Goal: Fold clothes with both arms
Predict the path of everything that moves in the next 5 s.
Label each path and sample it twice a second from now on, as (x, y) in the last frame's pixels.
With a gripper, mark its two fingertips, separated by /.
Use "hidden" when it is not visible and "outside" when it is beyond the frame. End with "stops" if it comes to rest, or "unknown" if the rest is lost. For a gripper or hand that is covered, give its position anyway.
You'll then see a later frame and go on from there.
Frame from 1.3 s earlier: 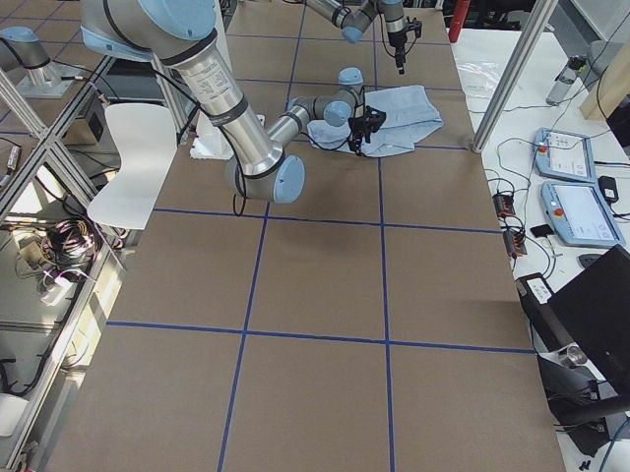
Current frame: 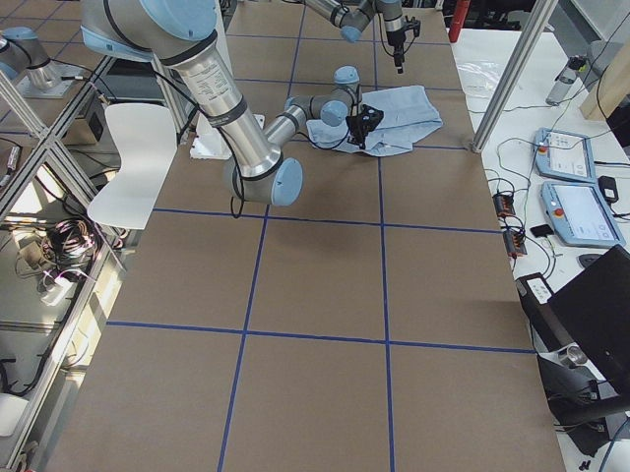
light blue shirt: (379, 122) (372, 131) (364, 140) (358, 147) stops
robot's right gripper: (362, 148)/(362, 149) (339, 160)/(339, 160) (332, 171)/(332, 171) (337, 162)/(332, 174) (328, 137)/(327, 152) (319, 131)/(325, 143) (318, 134)/(325, 144) (314, 140)/(322, 149) (312, 144)/(319, 152) (310, 146)/(318, 155) (311, 152)/(321, 160)

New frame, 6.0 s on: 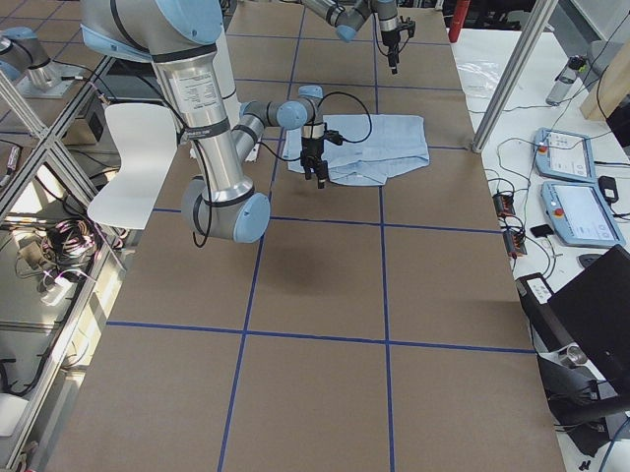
robot's left gripper: (396, 64)/(394, 74) (396, 65)/(393, 74) (395, 65)/(393, 74) (395, 65)/(393, 75) (395, 65)/(393, 75) (390, 68)/(388, 77) (360, 85)/(357, 91) (327, 97)/(326, 103) (308, 107)/(307, 115) (302, 113)/(301, 119) (300, 118)/(300, 118)
robot's right gripper: (311, 179)/(322, 187) (330, 157)/(340, 167) (337, 153)/(347, 163) (342, 160)/(352, 169) (359, 181)/(373, 189) (368, 182)/(381, 194) (354, 160)/(360, 176) (333, 153)/(332, 171) (325, 159)/(323, 179) stops

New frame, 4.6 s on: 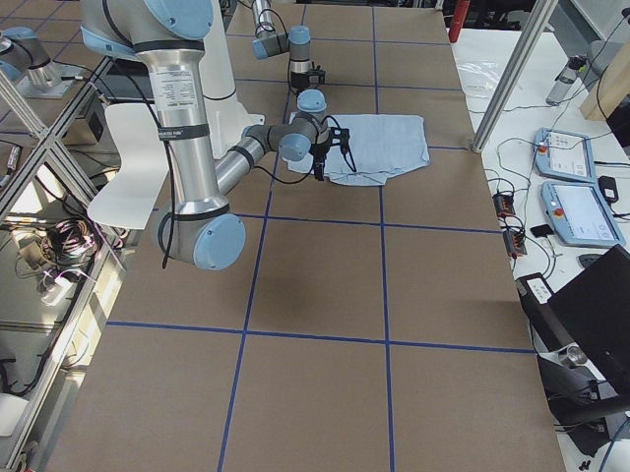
robot's right gripper: (323, 160)/(321, 180) (322, 160)/(319, 180) (321, 159)/(318, 178) (321, 159)/(318, 178) (320, 159)/(317, 178) (315, 155)/(308, 173) (297, 150)/(283, 163) (292, 146)/(276, 156) (295, 146)/(279, 157) stops

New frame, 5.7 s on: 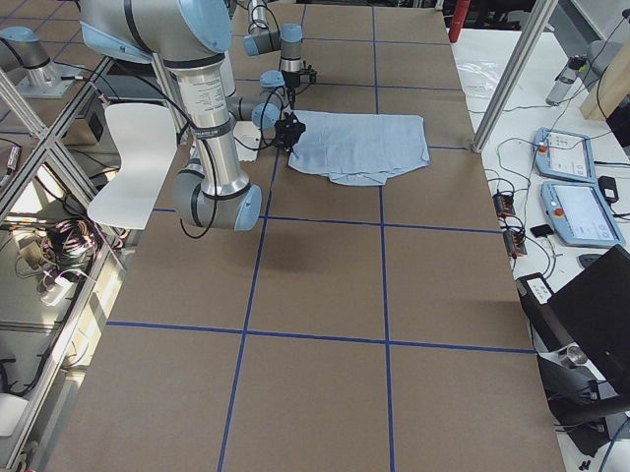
light blue shirt: (358, 147) (348, 145) (342, 144) (339, 146) (341, 146) (347, 146) (352, 145) (355, 145) stops
robot's left gripper: (291, 118)/(291, 118) (285, 107)/(285, 107) (275, 86)/(275, 86) (288, 85)/(288, 85) (329, 89)/(329, 89) (358, 102)/(358, 102) (374, 112)/(374, 112) (381, 115)/(381, 115) (383, 112)/(383, 114) (381, 105)/(381, 115) (373, 112)/(372, 123)
robot's right gripper: (294, 153)/(293, 153) (290, 140)/(290, 140) (273, 120)/(273, 120) (291, 115)/(291, 116) (335, 121)/(334, 121) (367, 132)/(367, 132) (378, 142)/(378, 142) (379, 143)/(378, 144) (383, 141)/(380, 146) (387, 134)/(381, 148) (385, 136)/(380, 151)

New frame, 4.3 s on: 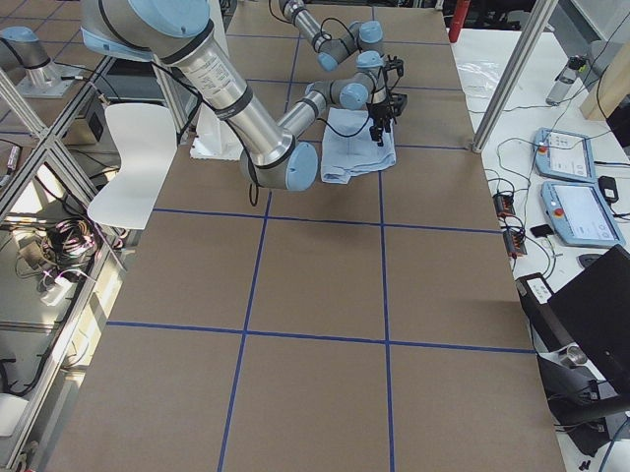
robot's left gripper: (383, 107)/(383, 114) (377, 107)/(377, 118) (372, 115)/(372, 127) (388, 110)/(388, 122) (395, 105)/(396, 118) (386, 76)/(383, 88) (375, 50)/(368, 60) (371, 27)/(363, 38) (363, 2)/(356, 12) outside outside
robot's right gripper: (387, 135)/(381, 146) (385, 136)/(380, 151) (385, 135)/(380, 150) (385, 135)/(381, 150) (386, 143)/(384, 158) (389, 164)/(392, 181) (386, 185)/(395, 204) (367, 213)/(377, 236) (331, 261)/(341, 290) (303, 291)/(307, 324) (303, 292)/(306, 325)

